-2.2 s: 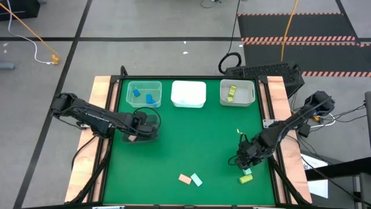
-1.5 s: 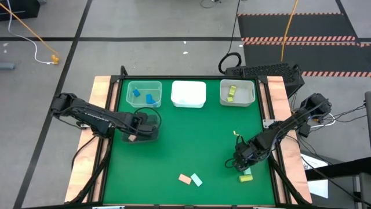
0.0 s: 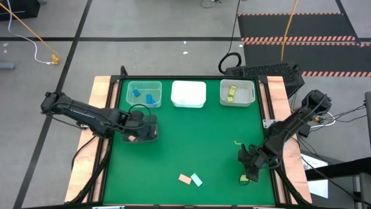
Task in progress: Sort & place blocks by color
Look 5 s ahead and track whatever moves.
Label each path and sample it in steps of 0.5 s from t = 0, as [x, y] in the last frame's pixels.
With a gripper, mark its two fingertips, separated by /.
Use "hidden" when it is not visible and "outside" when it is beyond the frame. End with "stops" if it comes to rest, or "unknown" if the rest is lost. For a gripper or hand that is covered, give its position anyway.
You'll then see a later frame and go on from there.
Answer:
mint green block: hidden hidden hidden hidden hidden hidden [213, 133] [199, 105] [185, 112] [179, 112] [178, 108]
yellow-green cylinder block: [246, 178] [245, 172] [240, 180] [238, 184] [240, 180] [243, 172] [245, 165] [247, 158] [250, 147] [253, 136] [256, 126]
robot's left gripper: [144, 132]/[152, 133] [149, 130]/[156, 131] [149, 130]/[156, 130] [149, 128]/[156, 129] [156, 126]/[163, 128] [175, 114]/[177, 121] [175, 107]/[178, 116] [178, 106]/[181, 117] [185, 104]/[186, 116] [186, 107]/[187, 114] [184, 105]/[185, 111]
robot's right gripper: [246, 172]/[247, 165] [247, 165]/[248, 159] [250, 171]/[254, 163] [252, 170]/[258, 163] [252, 167]/[255, 164] [240, 160]/[243, 157] [209, 131]/[212, 130] [199, 101]/[199, 101] [183, 111]/[183, 111] [178, 111]/[178, 111] [181, 105]/[180, 104]

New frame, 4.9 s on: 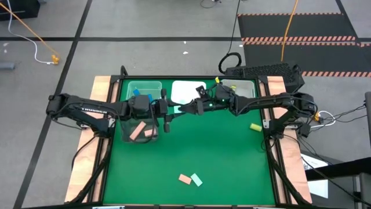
mint green block: [178, 109] [179, 105] [180, 96] [181, 87] hidden hidden hidden hidden [186, 91] stops
yellow-green cylinder block: [256, 127] [257, 122] [257, 122] [257, 122] [257, 122] [256, 124] [253, 131] [256, 137] [258, 143] stops
robot's left gripper: [185, 106]/[186, 112] [182, 102]/[182, 107] [179, 93]/[180, 98] [185, 85]/[187, 89] [183, 86]/[186, 89] [182, 91]/[186, 93] [182, 90]/[186, 93] [186, 87]/[189, 89] [186, 82]/[188, 84] [184, 84]/[186, 87] [183, 85]/[186, 88]
robot's right gripper: [179, 108]/[179, 107] [197, 103]/[200, 102] [224, 103]/[233, 101] [243, 112]/[254, 110] [246, 119]/[256, 116] [249, 123]/[256, 120] [249, 124]/[257, 121] [240, 125]/[247, 123] [237, 140]/[242, 137] [247, 146]/[250, 140] [249, 145]/[253, 140]

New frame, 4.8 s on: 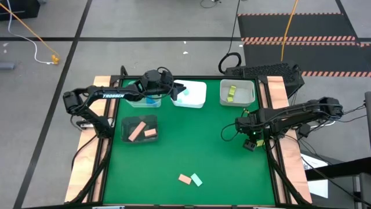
robot's left gripper: [183, 85]/[186, 88] [184, 86]/[186, 88] [185, 81]/[187, 83] [179, 67]/[182, 68] [168, 54]/[170, 56] [163, 51]/[166, 53] [165, 52]/[168, 54] [171, 58]/[173, 59] [177, 64]/[179, 65] stops
robot's right gripper: [251, 147]/[254, 141] [229, 144]/[235, 144] [212, 138]/[216, 141] [215, 140]/[220, 146] [232, 141]/[239, 146] [240, 149]/[248, 147] [252, 151]/[257, 145] [258, 145]/[259, 137] [257, 143]/[256, 135] [259, 146]/[257, 139] [259, 146]/[258, 139]

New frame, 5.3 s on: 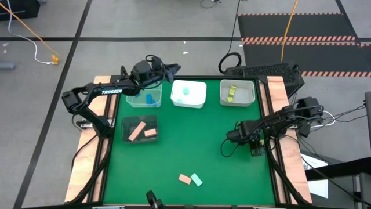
yellow-green cylinder block: [259, 143] [245, 139] [226, 108] [228, 97] [231, 90] [231, 96] stops
robot's left gripper: [178, 65]/[180, 67] [178, 65]/[180, 66] [178, 64]/[180, 66] [178, 64]/[180, 66] [181, 67]/[183, 69] [184, 73]/[186, 74] [188, 79]/[189, 81] [195, 103]/[196, 105] [185, 157]/[183, 163] [181, 170]/[179, 176] [182, 171]/[180, 178]
robot's right gripper: [258, 145]/[258, 141] [243, 140]/[243, 136] [223, 113]/[226, 110] [215, 84]/[218, 83] [225, 83]/[229, 82] [231, 89]/[234, 88] [230, 90]/[235, 88] [218, 89]/[223, 87] [206, 122]/[209, 117] [203, 131]/[207, 126] [203, 131]/[207, 126]

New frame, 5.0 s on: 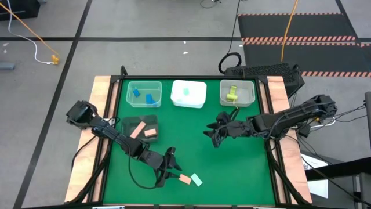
pink rectangular block: [185, 179] [185, 179] [185, 179] [185, 179] [185, 179] [185, 169] [185, 156] [185, 143] [176, 134] [166, 127] [159, 119]
robot's left gripper: [182, 171]/[180, 178] [181, 168]/[181, 175] [184, 174]/[181, 186] [183, 173]/[180, 184] [189, 175]/[187, 186] [188, 176]/[187, 182] [189, 170]/[189, 175] [188, 139]/[190, 145] [186, 135]/[188, 141] [165, 122]/[169, 125] [162, 111]/[167, 114]

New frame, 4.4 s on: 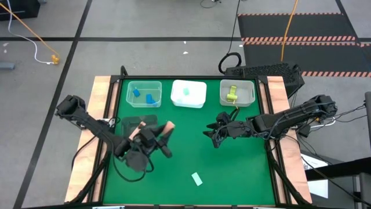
pink rectangular block: [168, 128] [160, 121] [154, 115] hidden hidden [144, 129] stops
robot's left gripper: [170, 125]/[174, 128] [161, 113]/[166, 116] [151, 113]/[156, 115] [141, 119]/[142, 120] [161, 127]/[163, 128] [186, 146]/[187, 150] [195, 163]/[195, 167] [200, 161]/[197, 175] [201, 162]/[197, 178] [201, 172]/[195, 185] [201, 173]/[194, 185]

